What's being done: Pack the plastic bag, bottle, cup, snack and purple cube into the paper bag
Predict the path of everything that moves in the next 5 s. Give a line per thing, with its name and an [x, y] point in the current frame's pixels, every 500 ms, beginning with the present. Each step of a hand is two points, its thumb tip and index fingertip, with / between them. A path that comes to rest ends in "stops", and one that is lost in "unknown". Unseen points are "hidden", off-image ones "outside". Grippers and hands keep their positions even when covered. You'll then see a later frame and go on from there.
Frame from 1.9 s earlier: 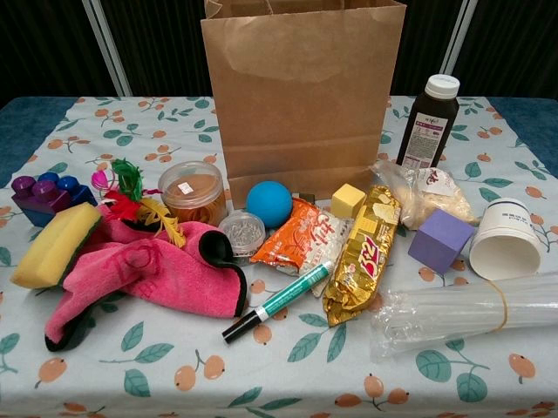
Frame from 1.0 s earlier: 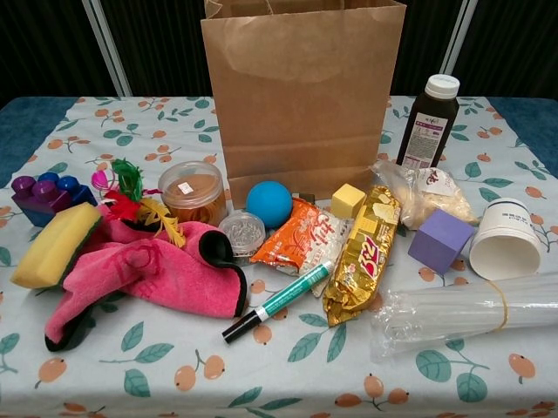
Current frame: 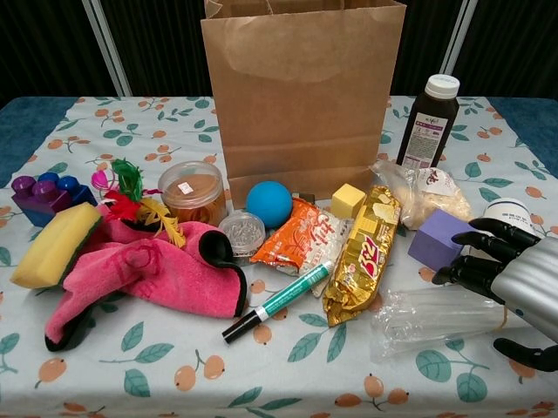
clear plastic bag of straws: [471, 313] [471, 309] [484, 91] hidden hidden [330, 4] [334, 4] hidden hidden hidden hidden
black and silver robot hand: [496, 344]/[434, 280] [487, 320]/[448, 275] [542, 136]/[523, 57] outside outside outside outside outside [494, 104]/[504, 46] [505, 93]/[514, 57] [500, 108]/[502, 77]

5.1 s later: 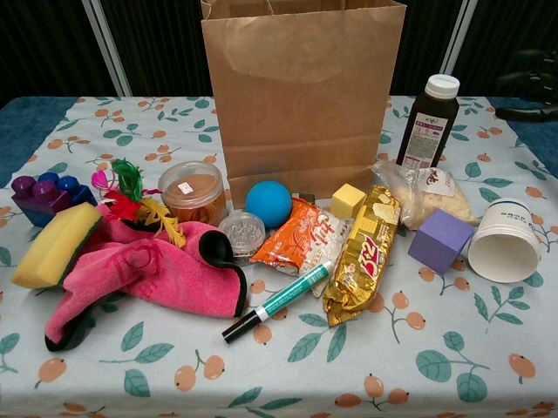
dark bottle with white cap: [428, 127] [428, 127] [428, 127] [425, 125] [433, 88] [434, 5] hidden hidden [295, 4] hidden hidden
brown paper bag: [302, 99] [302, 99] [302, 99] [302, 99] [302, 99] [302, 99] [302, 99] [302, 99] [308, 98] [325, 95] [329, 95]
black and silver robot hand: [498, 113]/[498, 82] [433, 151]/[453, 129] [421, 145]/[440, 126] [418, 135]/[427, 118] [425, 116]/[433, 98] outside outside outside outside outside outside

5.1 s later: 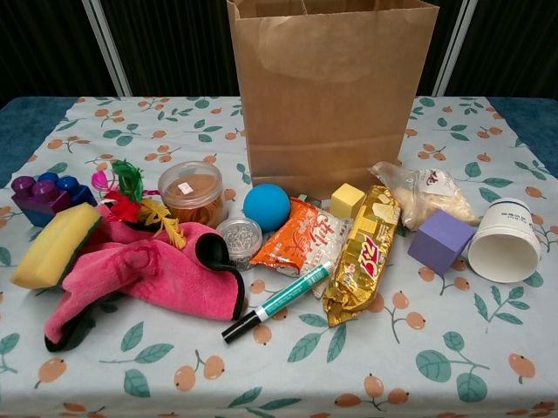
white paper cup: [504, 241] [504, 241] [503, 240] [503, 238] [515, 240] [522, 191] [522, 26] hidden hidden hidden hidden
black and silver robot hand: outside outside [553, 221]/[498, 169] [536, 254]/[461, 201] [549, 266]/[477, 219] [553, 259]/[493, 218] outside outside outside outside outside

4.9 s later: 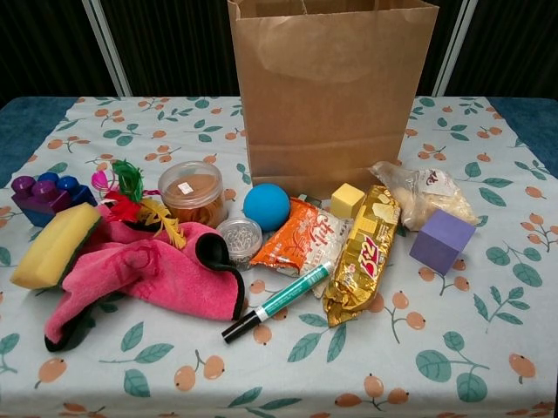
gold snack packet: [363, 255] [363, 255] [363, 255] [363, 255] [359, 254] [350, 232] [247, 40] hidden hidden hidden hidden
green marker with black cap: [278, 302] [278, 302] [278, 302] [278, 302] [275, 302] [263, 291] [285, 318] [324, 368] stops
black and silver robot hand: outside [467, 206]/[366, 140] [426, 247]/[338, 202] [407, 272]/[328, 232] [382, 264]/[333, 243] [370, 244]/[323, 219] [295, 54]/[257, 14] outside outside outside outside

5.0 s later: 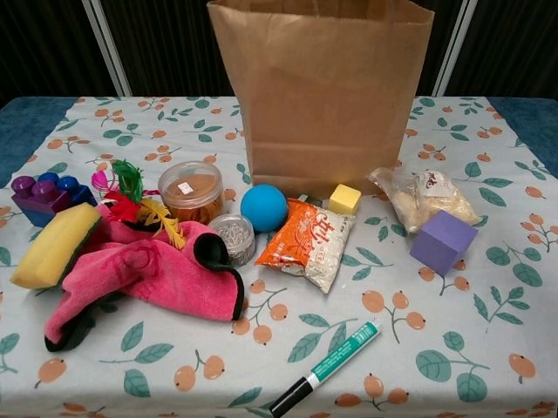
purple cube: [443, 242] [445, 244] [445, 244] [445, 244] [445, 244] [452, 250] [472, 265] [481, 272] [481, 272] [481, 269] [489, 187]
black and silver robot hand: outside outside outside [538, 246]/[488, 180] [499, 266]/[453, 199] [493, 284]/[447, 216] [527, 293]/[474, 220] [526, 293]/[474, 224] [504, 295]/[460, 236] [496, 285]/[468, 242] [507, 204]/[475, 162]

